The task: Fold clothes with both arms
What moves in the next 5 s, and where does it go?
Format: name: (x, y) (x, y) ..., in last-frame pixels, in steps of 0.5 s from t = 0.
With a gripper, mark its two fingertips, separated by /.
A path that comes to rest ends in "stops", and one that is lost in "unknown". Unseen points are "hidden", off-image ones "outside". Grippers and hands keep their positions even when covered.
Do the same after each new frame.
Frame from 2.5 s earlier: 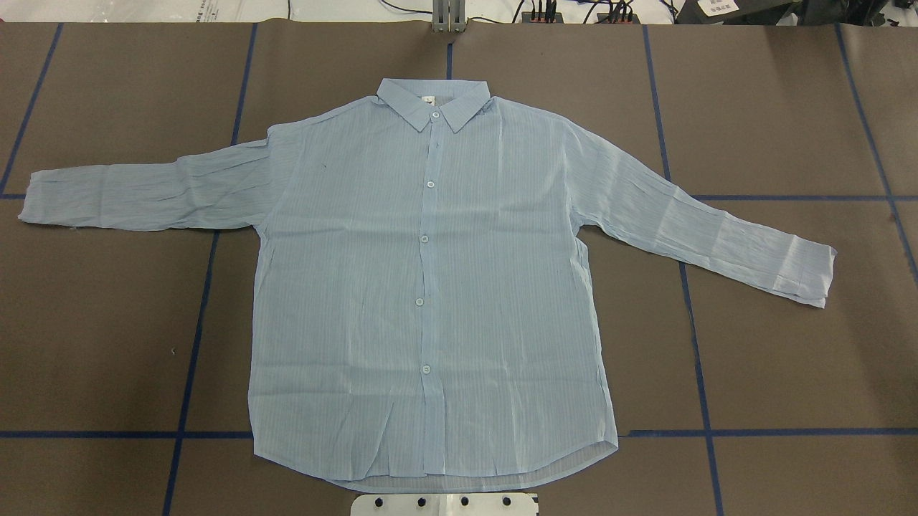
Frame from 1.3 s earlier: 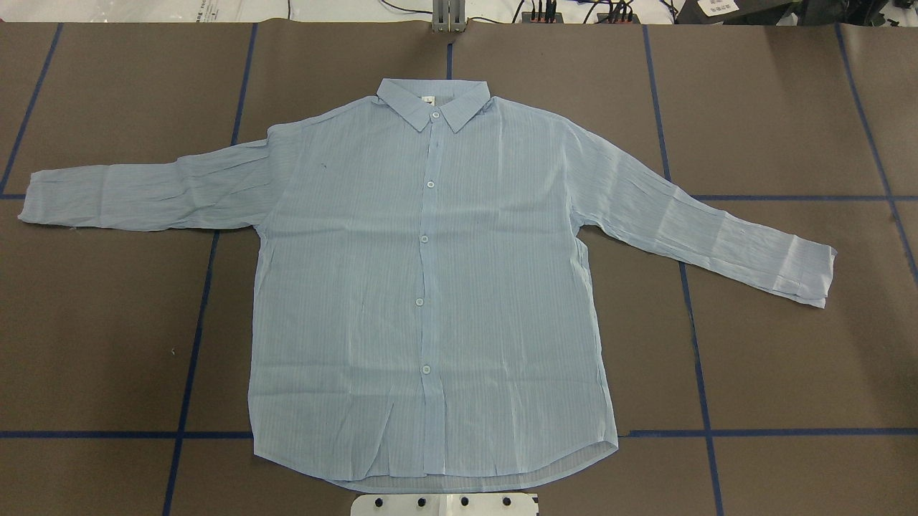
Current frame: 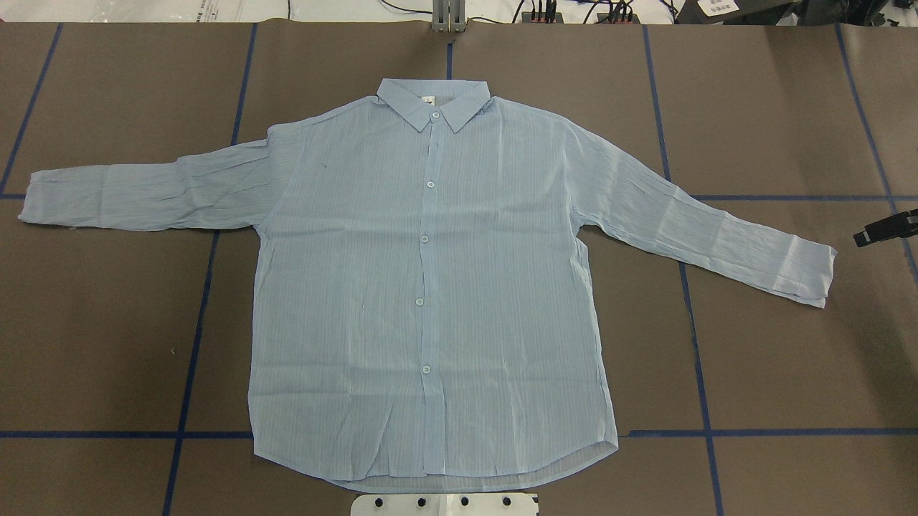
light blue button-up shirt: (427, 278) (427, 278) (427, 278) (427, 278) (427, 278) (427, 278) (427, 278) (427, 278) (426, 278) (418, 278) (404, 278)
robot's right gripper: (860, 241)/(904, 232) (810, 253)/(854, 249) (812, 269)/(858, 264) (811, 278)/(853, 273) (811, 283)/(846, 279) (815, 285)/(839, 282) (809, 284)/(833, 281) (816, 278)/(825, 277) (806, 263)/(806, 263) (708, 202)/(708, 202) (574, 122)/(574, 122)

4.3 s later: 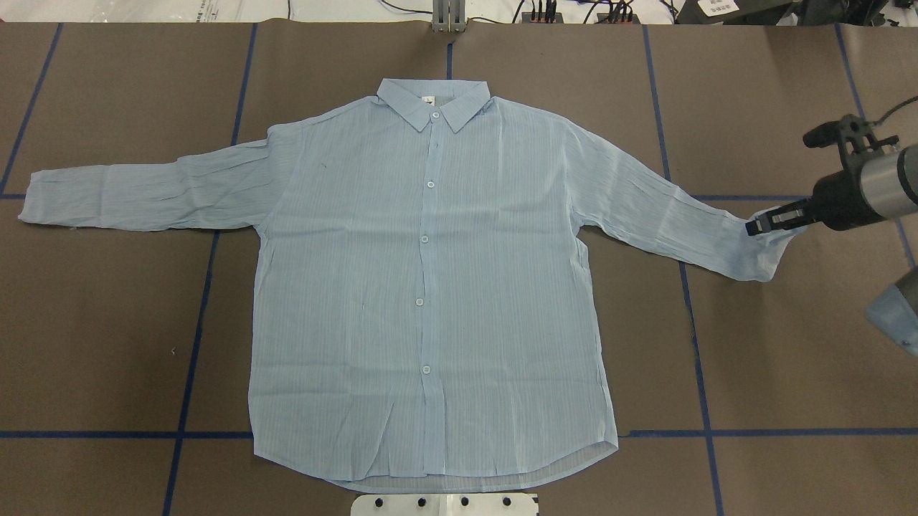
light blue button-up shirt: (423, 278) (408, 278) (397, 278) stops
robot's left gripper: outside outside outside outside outside outside outside outside outside outside/(26, 184) outside/(36, 190)
robot's right gripper: (752, 231)/(753, 231) (618, 147)/(618, 147) (492, 92)/(493, 92) (402, 121)/(402, 121) (373, 153)/(373, 153) (321, 159)/(330, 157) (268, 163)/(320, 155) (295, 156)/(357, 150) (387, 145)/(451, 134) (490, 155)/(552, 139) (503, 160)/(565, 144)

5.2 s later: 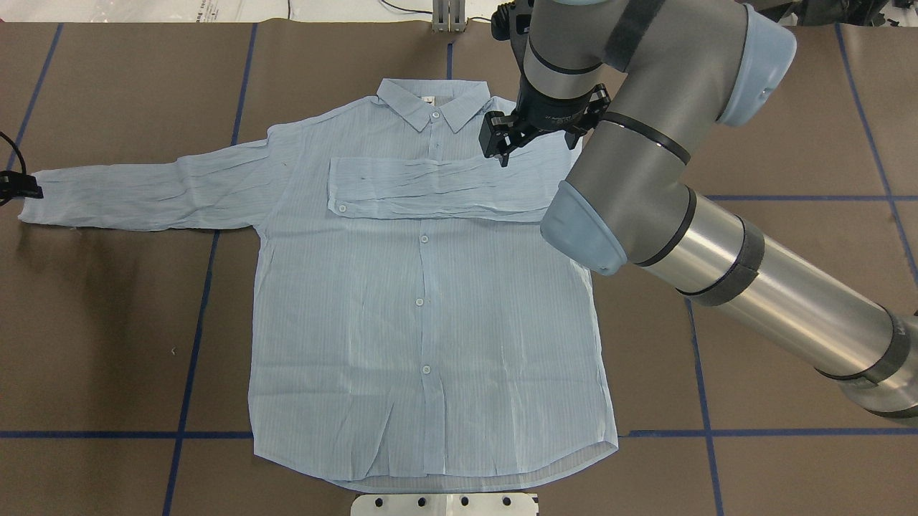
robot's left gripper: outside/(36, 194) outside/(37, 201) outside/(37, 204) (3, 217)/(43, 210) (9, 217)/(43, 212) (12, 217)/(43, 212) (11, 218)/(42, 213) (10, 219)/(40, 214) (22, 215)/(34, 213) (38, 199)/(39, 199) (78, 145)/(79, 145)
robot's right gripper: (504, 161)/(565, 145) (506, 161)/(568, 145) (506, 161)/(568, 145) (506, 161)/(568, 145) (511, 164)/(573, 147) (513, 165)/(575, 149) (513, 165)/(576, 149) (514, 165)/(577, 149) (516, 166)/(578, 150) (520, 169)/(582, 153) (554, 188)/(616, 172)

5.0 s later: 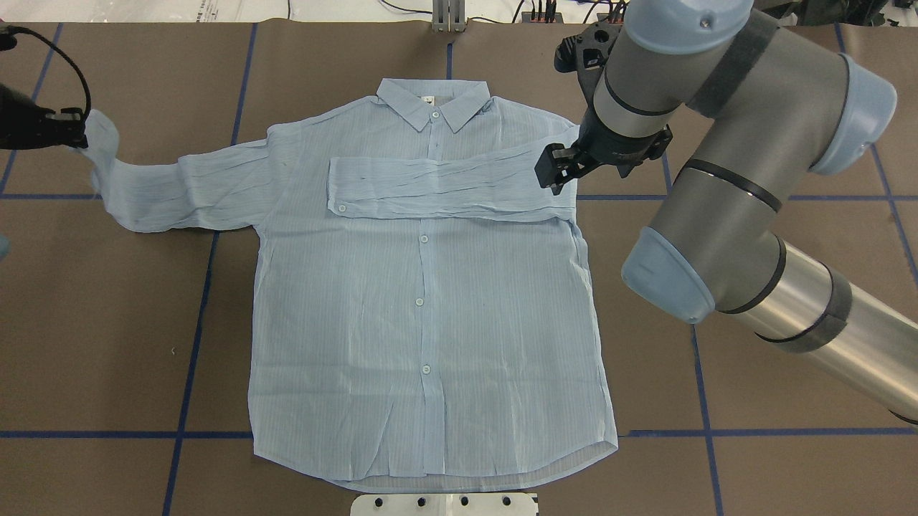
light blue button-up shirt: (403, 281) (416, 283) (426, 285) (429, 289) stops
robot's left gripper: (81, 142)/(82, 142) (199, 65)/(200, 64) (323, 74)/(324, 73) (408, 116)/(408, 116) (495, 189)/(502, 182) (479, 217)/(518, 188) (374, 220)/(422, 195) (298, 243)/(351, 221) stops
robot's right gripper: (557, 189)/(618, 173) (606, 216)/(667, 200) (616, 222)/(677, 207) (617, 222)/(678, 207) (619, 224)/(679, 209) (622, 234)/(680, 220) (578, 293)/(636, 286) (564, 381)/(620, 375) (580, 422)/(636, 417) (590, 437)/(647, 431) (595, 441)/(647, 435)

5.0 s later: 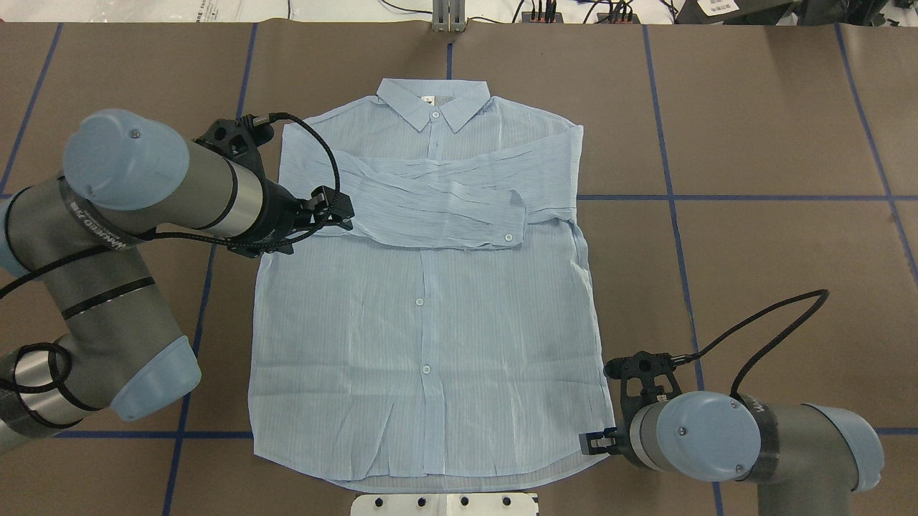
robot's left gripper: (293, 245)/(347, 224) (292, 246)/(346, 225) (291, 247)/(345, 225) (284, 251)/(337, 229) (254, 334)/(308, 310) (249, 450)/(303, 423) (247, 469)/(295, 446) (245, 457)/(288, 439) (245, 454)/(278, 440) (257, 450)/(271, 444) (268, 440)/(269, 440)
robot's right gripper: (595, 441)/(647, 435) (600, 441)/(634, 438) (611, 440)/(621, 439) (609, 438)/(611, 438) (595, 437)/(596, 437) (590, 437)/(591, 436) (589, 435)/(590, 435) (589, 433)/(590, 433) (590, 432)/(591, 431) (591, 430)/(592, 430) (591, 422)/(592, 422)

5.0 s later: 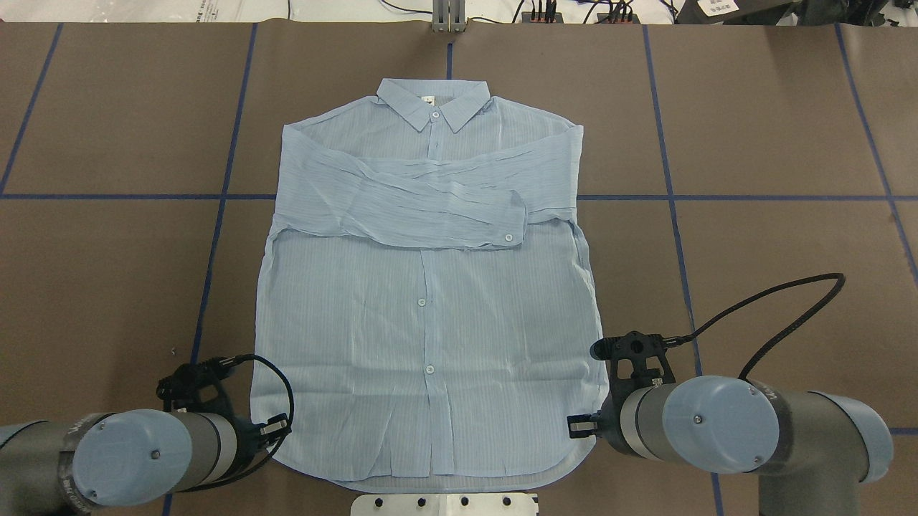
light blue button-up shirt: (432, 292) (430, 288) (429, 267) (429, 255) (429, 242) (426, 224) (422, 206) (422, 192) (422, 184) stops
robot's left gripper: (268, 439)/(269, 438) (268, 399)/(269, 399) (257, 371)/(258, 371) (255, 342)/(256, 341) (248, 329)/(248, 329) (241, 299)/(241, 298) (234, 229)/(234, 228) (248, 170)/(248, 169) (259, 122)/(259, 122) (267, 106)/(268, 106) (271, 108)/(272, 108)
robot's right gripper: (591, 421)/(592, 421) (586, 381)/(587, 381) (597, 341)/(598, 341) (599, 316)/(600, 316) (614, 293)/(615, 293) (606, 262)/(607, 263) (592, 202)/(593, 203) (584, 149)/(585, 149) (583, 115)/(584, 115) (571, 105)/(572, 105) (564, 102)/(565, 103)

